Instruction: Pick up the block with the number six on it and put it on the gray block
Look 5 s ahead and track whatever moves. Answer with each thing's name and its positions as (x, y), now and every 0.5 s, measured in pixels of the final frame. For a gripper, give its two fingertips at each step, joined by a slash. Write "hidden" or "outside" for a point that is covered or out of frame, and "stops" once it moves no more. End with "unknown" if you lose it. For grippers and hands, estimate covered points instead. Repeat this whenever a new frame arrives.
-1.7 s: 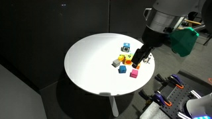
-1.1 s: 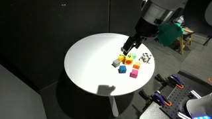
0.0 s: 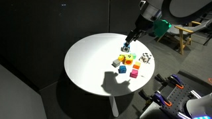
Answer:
gripper: (134, 41)/(127, 46) (135, 37)/(130, 43) (134, 36)/(130, 42) (134, 37)/(130, 43) (132, 35)/(129, 42) (131, 38)/(129, 45) (132, 42)/(129, 49) (131, 44)/(128, 50) (129, 45)/(126, 51) (129, 46)/(128, 52) (128, 48)/(128, 54)

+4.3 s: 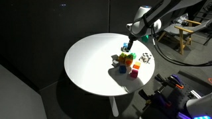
gripper: (129, 46)/(127, 52) (128, 48)/(128, 54) (128, 48)/(128, 54) (129, 50)/(128, 55) (129, 52)/(128, 57) (129, 52)/(128, 58) (128, 53)/(127, 59) (129, 55)/(127, 61) (128, 57)/(127, 60) (128, 56)/(127, 59) (126, 55)/(125, 57)

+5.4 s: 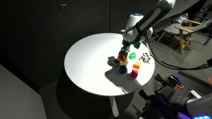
yellow number six block: (123, 57) (121, 58) (120, 58) (118, 58) (117, 59) stops
gripper: (123, 54)/(122, 56) (122, 54)/(120, 57) (121, 55)/(119, 57) (120, 55)/(118, 57) (118, 55)/(116, 57) (117, 56)/(115, 58) (116, 56)/(114, 58) (118, 54)/(113, 59) (118, 54)/(113, 58) (118, 52)/(113, 57) (120, 50)/(114, 55)

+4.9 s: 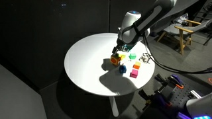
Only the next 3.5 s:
gripper: (119, 51)/(114, 56) (123, 50)/(117, 55) (129, 52)/(123, 57) (134, 53)/(129, 59) (136, 52)/(131, 58) (139, 49)/(133, 56) (142, 47)/(134, 53) (142, 48)/(135, 53)

